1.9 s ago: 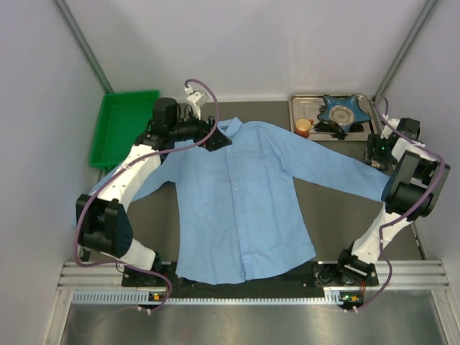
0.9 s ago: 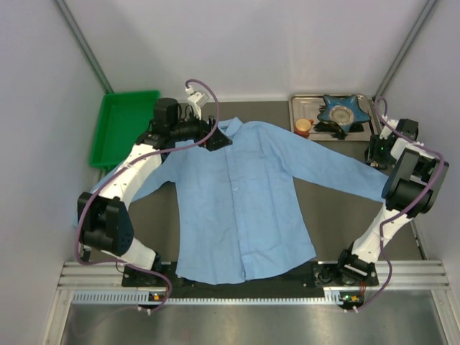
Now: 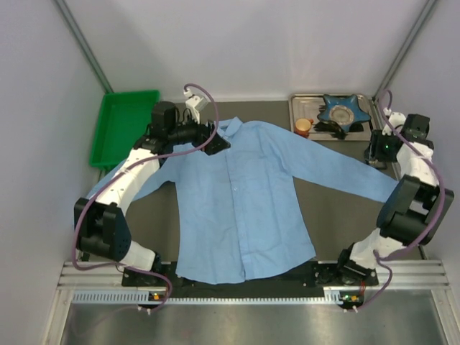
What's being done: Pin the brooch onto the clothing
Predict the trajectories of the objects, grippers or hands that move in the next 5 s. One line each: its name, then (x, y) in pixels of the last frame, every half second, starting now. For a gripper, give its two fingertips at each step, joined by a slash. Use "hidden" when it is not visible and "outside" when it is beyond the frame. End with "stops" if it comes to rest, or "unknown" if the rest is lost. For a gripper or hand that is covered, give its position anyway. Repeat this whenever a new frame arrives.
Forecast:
gold brooch: (374, 162) hidden hidden hidden hidden (261, 197) (261, 181) (262, 176) (261, 173) (260, 174) (261, 181)
robot's left gripper: (217, 135)/(230, 144) (221, 142)/(226, 164) (254, 179)/(249, 197) (259, 187)/(255, 200) (258, 195)/(256, 200) (257, 198)/(257, 198) (257, 181)/(257, 181) (259, 177)/(259, 177) (259, 175)/(259, 175) (258, 175)/(258, 175) (257, 182)/(257, 182)
robot's right gripper: (366, 157)/(375, 158) (301, 166)/(307, 163) (263, 194)/(263, 190) (257, 201)/(257, 197) (256, 201)/(256, 197) (257, 199)/(257, 191) (270, 180)/(271, 170) (262, 176)/(265, 169) (260, 172)/(261, 170) (261, 172)/(262, 170) (266, 173)/(268, 166)

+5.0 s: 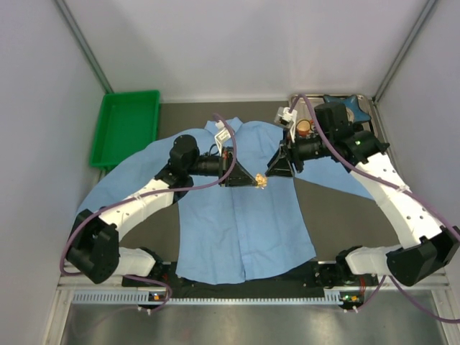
gold brooch: (261, 181) (261, 179) (259, 175) (270, 144) (267, 142) (264, 144) (263, 146) (263, 148) (264, 150) (267, 151) (280, 133)
robot's left gripper: (257, 183)/(257, 183) (258, 181)/(258, 181) (257, 177)/(257, 180) (240, 158)/(244, 168) (255, 157)/(258, 164) (262, 151)/(264, 156) (263, 149)/(264, 150) (262, 151)/(262, 151) (260, 153)/(260, 153) (259, 155)/(259, 155) (245, 147)/(252, 156)
robot's right gripper: (266, 173)/(267, 166) (265, 182)/(266, 177) (263, 177)/(263, 177) (274, 147)/(274, 147) (272, 142)/(272, 142) (269, 147)/(269, 147) (267, 148)/(267, 148) (268, 150)/(268, 150) (268, 153)/(268, 153) (271, 155)/(271, 155) (279, 142)/(279, 142)

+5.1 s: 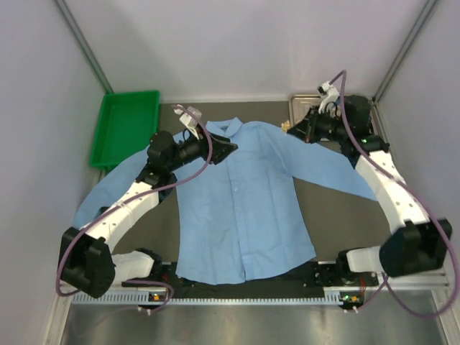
gold brooch: (285, 126) (258, 167) (256, 160) (253, 155) (253, 155) (252, 157) (253, 171) (246, 207) stops
robot's left gripper: (231, 140)/(238, 146) (230, 156)/(237, 161) (236, 163)/(241, 167) (243, 158)/(245, 159) (247, 158)/(249, 160) (248, 157)/(249, 158) (249, 163)/(249, 163) (242, 205)/(242, 205) (244, 203)/(244, 203) stops
robot's right gripper: (287, 132)/(287, 132) (261, 170)/(261, 170) (259, 163)/(259, 163) (256, 159)/(256, 159) (256, 159)/(256, 159) (255, 160)/(255, 160) (266, 160)/(268, 157) (267, 180)/(268, 173) (256, 208)/(256, 202) (249, 206)/(250, 201) (246, 203)/(246, 203)

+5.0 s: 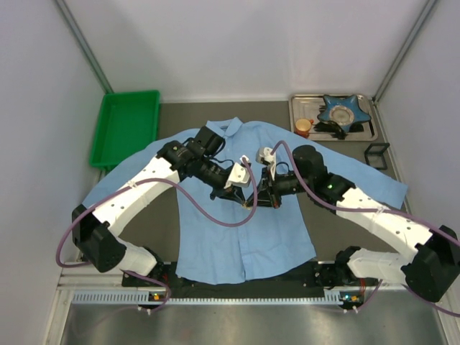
gold brooch: (247, 206) (246, 178) (248, 142) (247, 144) (248, 148) (244, 155) (235, 167) (239, 175) (241, 181) (237, 172) (233, 161)
robot's left gripper: (244, 203)/(244, 203) (220, 148)/(224, 161) (230, 135)/(231, 143) (241, 140)/(240, 147) (243, 148)/(243, 148) (233, 159)/(233, 159) (232, 166)/(232, 166) (237, 175)/(237, 175) (240, 179)/(240, 179) (217, 157)/(219, 163) (228, 155)/(229, 161)
robot's right gripper: (246, 203)/(246, 203) (250, 165)/(250, 165) (252, 137)/(252, 137) (249, 141)/(249, 141) (248, 146)/(250, 143) (260, 156)/(269, 143) (255, 167)/(261, 154) (246, 181)/(247, 173) (242, 180)/(242, 180) (238, 169)/(238, 169) (235, 160)/(235, 160)

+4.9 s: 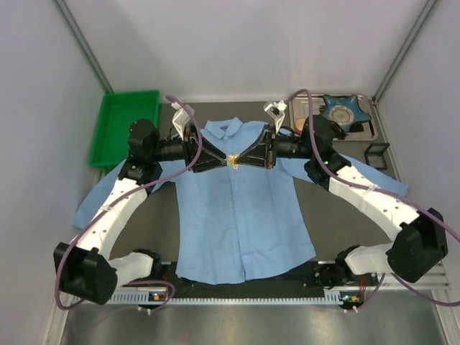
gold brooch: (233, 161) (234, 160) (212, 143) (190, 145) (185, 150) (184, 150) (184, 152) stops
light blue shirt: (239, 195) (239, 195) (239, 195) (239, 195) (239, 195) (239, 195) (242, 201) stops
robot's left gripper: (226, 155)/(227, 162) (233, 160)/(233, 160) (211, 143)/(211, 143) (187, 146)/(187, 146) (182, 150)/(182, 150) (182, 151)/(182, 151) (182, 152)/(182, 152) (183, 155)/(183, 155) stops
robot's right gripper: (235, 160)/(235, 160) (235, 159)/(235, 159) (228, 146)/(235, 138) (212, 160)/(215, 151) (203, 169)/(205, 159) (209, 175)/(210, 166) (215, 187)/(214, 180) (206, 177)/(205, 169) (208, 178)/(206, 169) (212, 182)/(210, 176) (210, 180)/(210, 180)

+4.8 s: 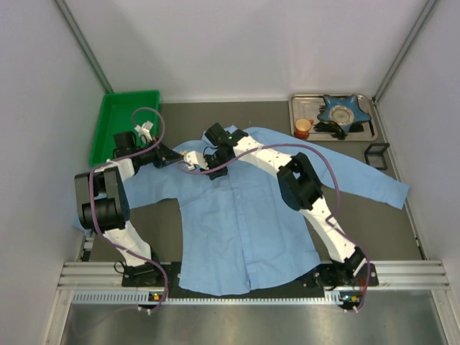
robot's left gripper: (183, 156)/(183, 156) (185, 158)/(185, 158) (199, 164)/(199, 164) (201, 163)/(201, 163) (203, 162)/(203, 162) (204, 162)/(204, 162) (204, 164)/(204, 164) (204, 164)/(204, 164) (205, 165)/(205, 165) (206, 167)/(206, 167) (206, 170)/(206, 170)

